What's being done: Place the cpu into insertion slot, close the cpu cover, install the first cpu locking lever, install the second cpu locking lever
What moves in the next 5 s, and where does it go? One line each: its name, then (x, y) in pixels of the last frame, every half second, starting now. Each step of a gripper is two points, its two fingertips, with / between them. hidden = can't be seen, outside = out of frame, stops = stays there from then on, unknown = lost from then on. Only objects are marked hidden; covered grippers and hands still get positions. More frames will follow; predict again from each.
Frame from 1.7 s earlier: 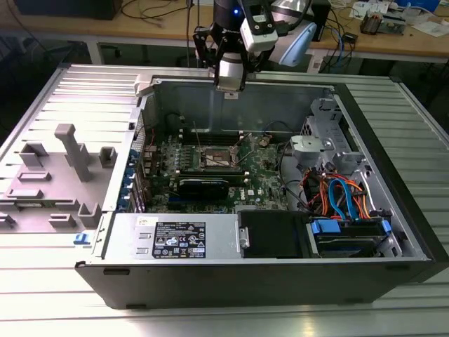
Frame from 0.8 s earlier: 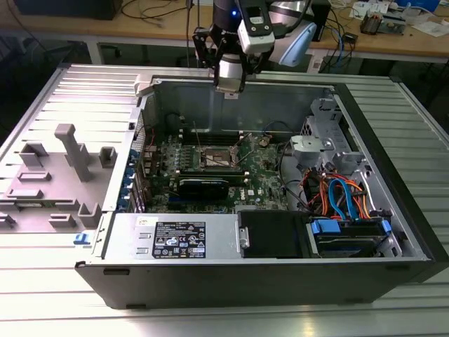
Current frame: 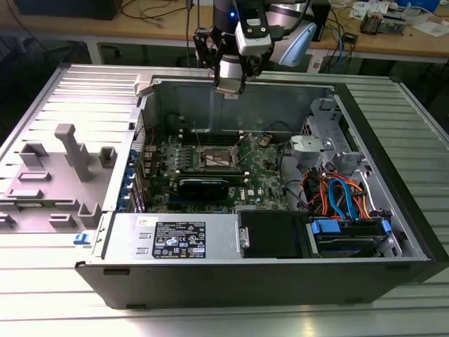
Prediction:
gripper: (240, 89)/(218, 84) (240, 90)/(218, 85) (240, 91)/(219, 85) (240, 92)/(219, 85) (240, 92)/(219, 86) (240, 93)/(220, 86) (240, 94)/(220, 87) (240, 95)/(221, 87) stops

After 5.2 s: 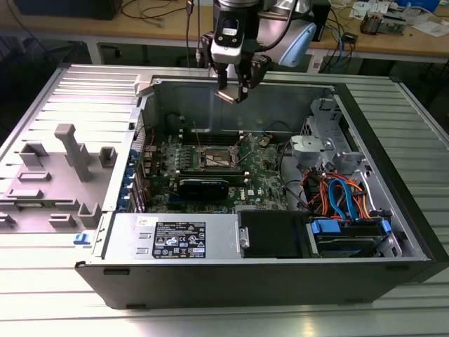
gripper: (240, 98)/(223, 89) (239, 99)/(222, 89) (238, 100)/(221, 89) (237, 101)/(222, 90) (237, 102)/(222, 91) (236, 102)/(222, 91) (235, 103)/(221, 91) (234, 104)/(221, 92) (234, 105)/(221, 93) stops

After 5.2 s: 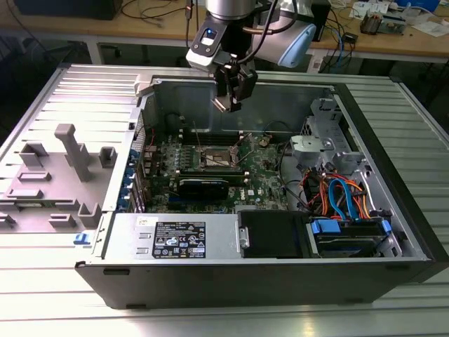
square CPU chip: (226, 102) (226, 103) (226, 105) (227, 107) (227, 109) (227, 111) stops
gripper: (233, 109)/(221, 97) (233, 111)/(222, 98) (232, 113)/(222, 100) (232, 115)/(223, 102) (231, 118)/(224, 105) (231, 120)/(224, 107) stops

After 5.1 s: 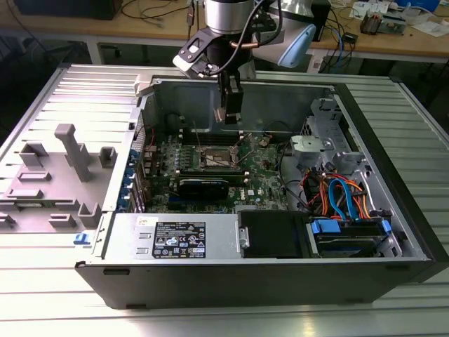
square CPU chip: (227, 114) (227, 114) (227, 114) (227, 114) (226, 115) (225, 117) (224, 119) (222, 121) (220, 125) (219, 129) (219, 132)
gripper: (229, 122)/(226, 108) (229, 122)/(226, 109) (229, 122)/(226, 109) (229, 122)/(226, 109) (227, 123)/(225, 109) (225, 124)/(223, 110) (224, 127)/(223, 113) (222, 129)/(220, 115) (220, 133)/(219, 119) (220, 137)/(218, 123) (219, 140)/(218, 127)

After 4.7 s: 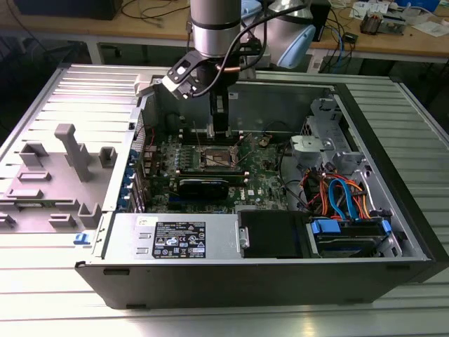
square CPU chip: (219, 131) (218, 133) (218, 135) (217, 137) (217, 139) (217, 140) (217, 142) (218, 143) (218, 144) stops
gripper: (219, 139)/(218, 125) (219, 141)/(218, 128) (218, 144)/(217, 130) (218, 145)/(217, 131) (218, 146)/(217, 133) (217, 148)/(217, 134) (217, 149)/(217, 135) (217, 151)/(217, 137) (218, 152)/(217, 139) stops

